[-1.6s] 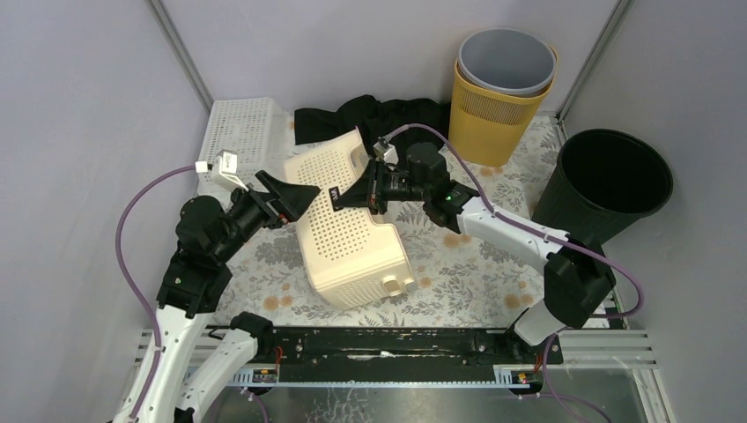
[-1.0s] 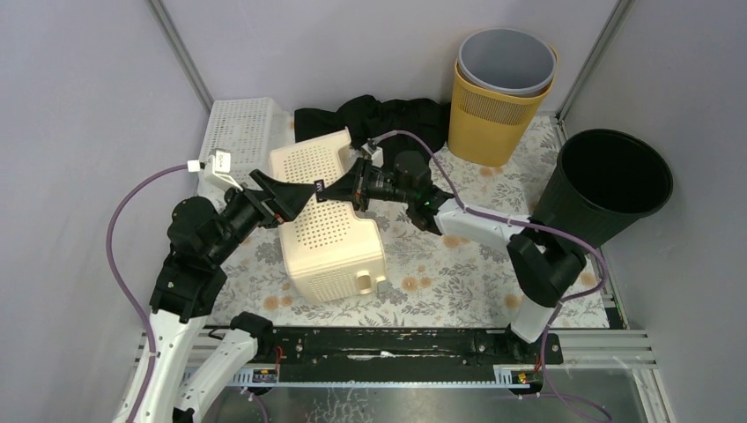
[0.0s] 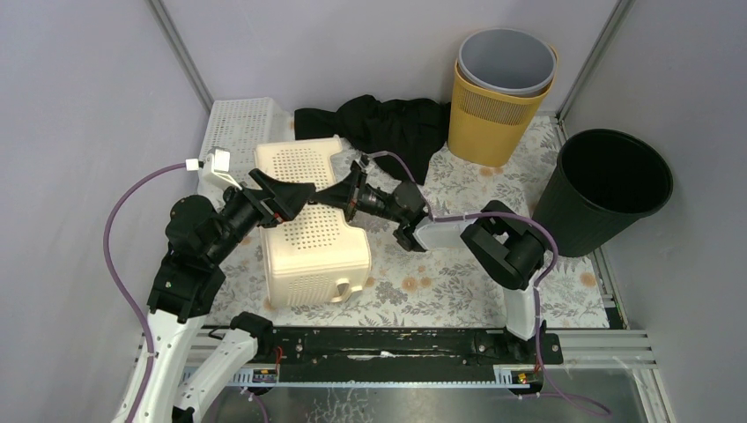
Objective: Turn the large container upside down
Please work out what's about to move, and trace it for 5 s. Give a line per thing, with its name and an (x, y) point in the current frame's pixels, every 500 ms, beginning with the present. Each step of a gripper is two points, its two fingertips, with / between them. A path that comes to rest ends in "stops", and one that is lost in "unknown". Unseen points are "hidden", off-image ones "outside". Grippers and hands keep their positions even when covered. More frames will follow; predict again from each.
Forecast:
cream perforated basket: (312, 223) (315, 222) (318, 220) (321, 218) (323, 217) (324, 217) (325, 216) (328, 218) (333, 220) (337, 222) (340, 226)
robot's left gripper: (293, 191)/(315, 185) (293, 191)/(315, 185) (292, 191)/(315, 185) (294, 193)/(316, 187) (296, 190)/(319, 185) (299, 186)/(320, 180) (301, 184)/(322, 180) (307, 186)/(327, 182) (309, 193)/(329, 188) stops
robot's right gripper: (310, 196)/(310, 198) (329, 198)/(328, 200) (336, 198)/(336, 200) (338, 201)/(337, 206) (342, 206)/(342, 212) (347, 210)/(347, 216) (354, 214)/(355, 220) (360, 219)/(360, 220) (373, 224)/(374, 226) (383, 234)/(384, 236) (393, 250)/(394, 251)

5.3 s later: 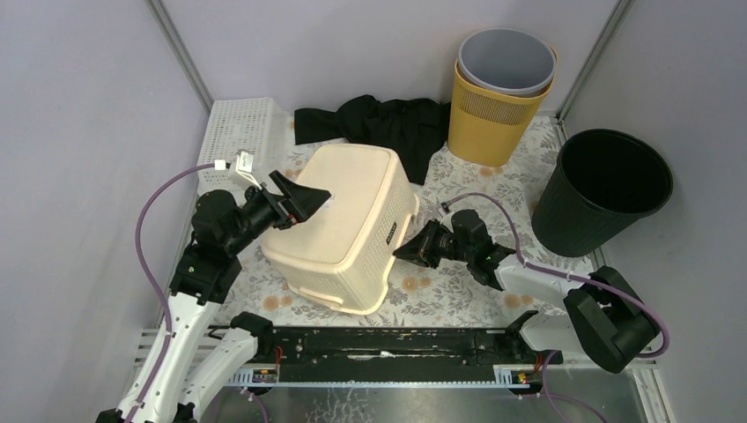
cream perforated basket: (342, 228) (341, 226) (336, 222) (328, 222) (314, 223) (293, 224) stops
robot's left gripper: (310, 199)/(330, 192) (313, 206)/(333, 199) (318, 212)/(338, 204) (312, 222)/(332, 215) (310, 232)/(329, 225) (308, 237)/(327, 230) (308, 237)/(327, 229) (313, 228)/(332, 219) (310, 225)/(332, 216) (301, 234)/(325, 225) (288, 242)/(315, 231)
robot's right gripper: (394, 252)/(395, 253) (394, 249)/(395, 250) (389, 245)/(390, 246) (377, 241)/(378, 242) (359, 249)/(360, 250) (341, 245)/(343, 245) (339, 246)/(340, 247) (339, 242)/(348, 248) (357, 169)/(368, 170) (353, 159)/(365, 157) (344, 154)/(357, 148)

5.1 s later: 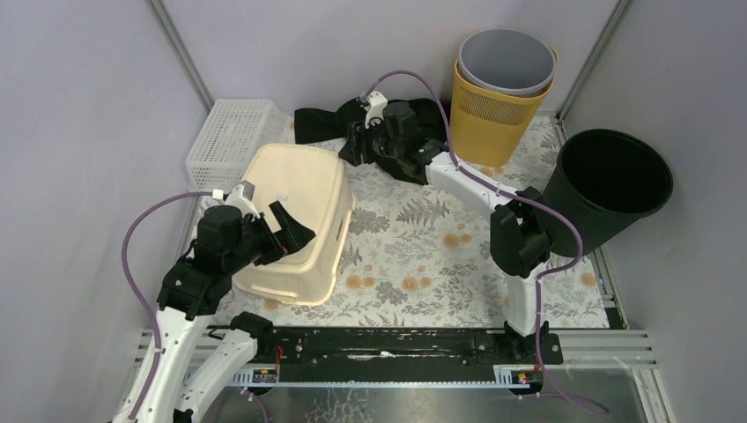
cream perforated basket: (293, 224) (293, 224) (298, 222) (313, 219) (323, 217) stops
robot's left gripper: (287, 244)/(315, 233) (285, 251)/(313, 240) (286, 249)/(313, 237) (290, 239)/(317, 228) (293, 222)/(320, 209) (282, 204)/(311, 190) (272, 220)/(302, 205) (264, 248)/(293, 229) (262, 278)/(289, 252) (266, 254)/(283, 224) (254, 239)/(271, 208)
robot's right gripper: (340, 155)/(353, 148) (330, 156)/(342, 147) (339, 154)/(341, 153) (366, 162)/(367, 161) (392, 188)/(395, 187) (395, 202)/(414, 194) (415, 153)/(434, 155) (397, 153)/(413, 156) (389, 152)/(403, 155) (386, 168)/(397, 171) (387, 180)/(397, 183)

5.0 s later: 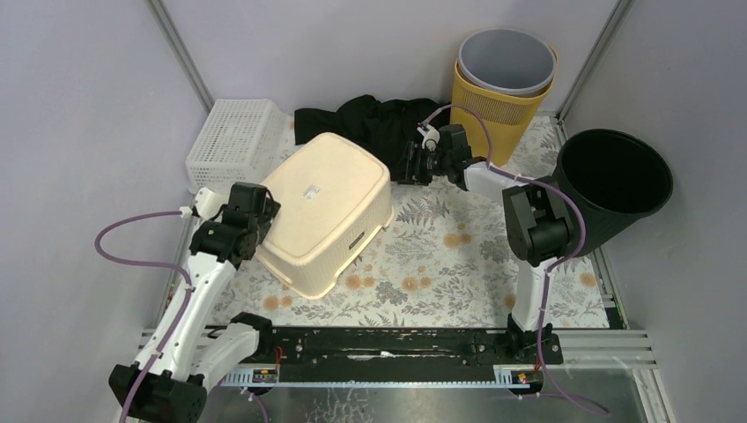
cream perforated basket: (322, 215) (308, 215) (281, 220) (253, 225) (248, 226) (237, 224) (229, 223) stops
robot's left gripper: (253, 238)/(270, 207) (228, 227)/(242, 194) (198, 217)/(212, 185) (205, 177)/(219, 146) (211, 176)/(226, 145) (215, 167)/(235, 138) (232, 161)/(254, 137) (260, 148)/(279, 131) (351, 153)/(377, 150) (369, 207)/(395, 208) (371, 213)/(396, 215)
robot's right gripper: (386, 179)/(397, 182) (375, 194)/(386, 195) (353, 212)/(365, 210) (319, 270)/(330, 266) (318, 256)/(330, 253) (313, 218)/(325, 217) (315, 208)/(328, 208) (350, 198)/(374, 190) (420, 167)/(457, 161) (541, 140)/(580, 149) (554, 153)/(583, 158)

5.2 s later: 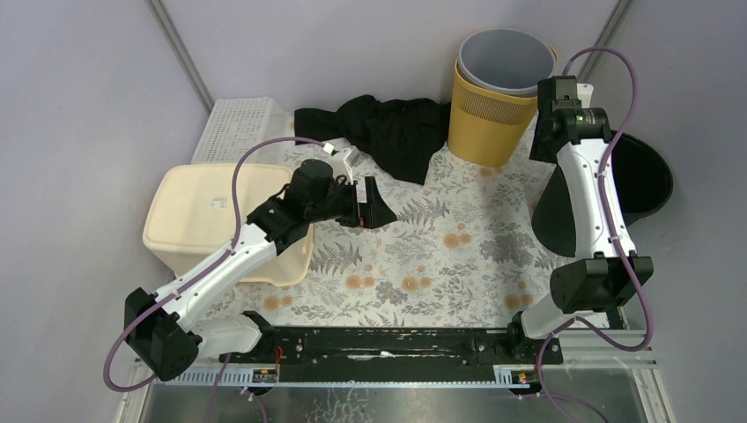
black ribbed bin: (599, 193) (597, 194) (594, 195) (562, 201) (499, 207) (487, 208) (487, 208) (488, 208) (478, 203) (464, 197) (450, 191)
robot's left gripper: (371, 213)/(396, 216) (371, 216)/(396, 218) (371, 216)/(396, 218) (369, 213)/(394, 215) (357, 206)/(383, 210) (349, 212)/(376, 215) (350, 213)/(376, 216) (349, 214)/(376, 216) (349, 218)/(376, 220) stops
robot's right gripper: (549, 160)/(577, 164) (546, 171)/(560, 173) (540, 171)/(543, 172) (521, 173)/(524, 174) (454, 193)/(458, 192) (433, 211)/(444, 208) (433, 217)/(452, 213) (430, 218)/(447, 213) (441, 211)/(443, 211) (436, 200)/(438, 199) (422, 181)/(425, 180)

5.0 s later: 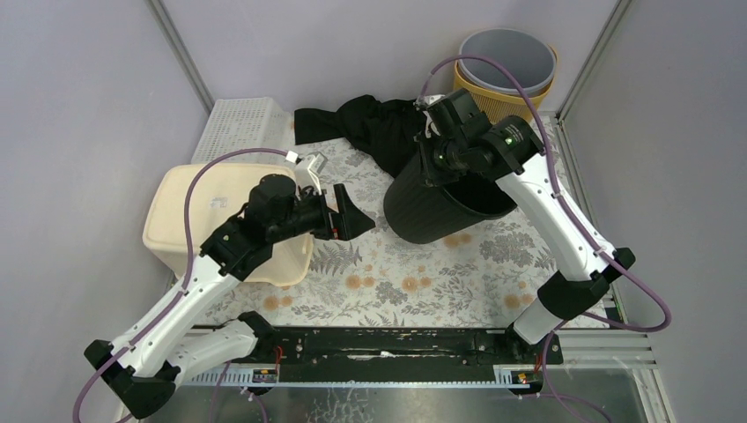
black ribbed bin: (449, 190) (426, 171) (403, 155) (388, 144) (373, 134) (357, 124) (352, 127) (349, 131) (343, 133) (325, 125) (308, 117)
robot's left gripper: (350, 220)/(375, 222) (339, 211)/(363, 215) (333, 205)/(357, 210) (330, 206)/(353, 211) (327, 207)/(351, 212) (326, 207)/(349, 213) (330, 206)/(354, 211) (329, 203)/(353, 208) (311, 189)/(336, 194) stops
robot's right gripper: (422, 180)/(424, 180) (407, 160)/(409, 160) (405, 140)/(407, 141) (409, 126)/(410, 127) (408, 113)/(408, 114) (399, 112)/(399, 113) (394, 116)/(393, 117) (393, 117)/(393, 118) (388, 121)/(387, 122) (367, 119)/(366, 120) (348, 114)/(347, 115)

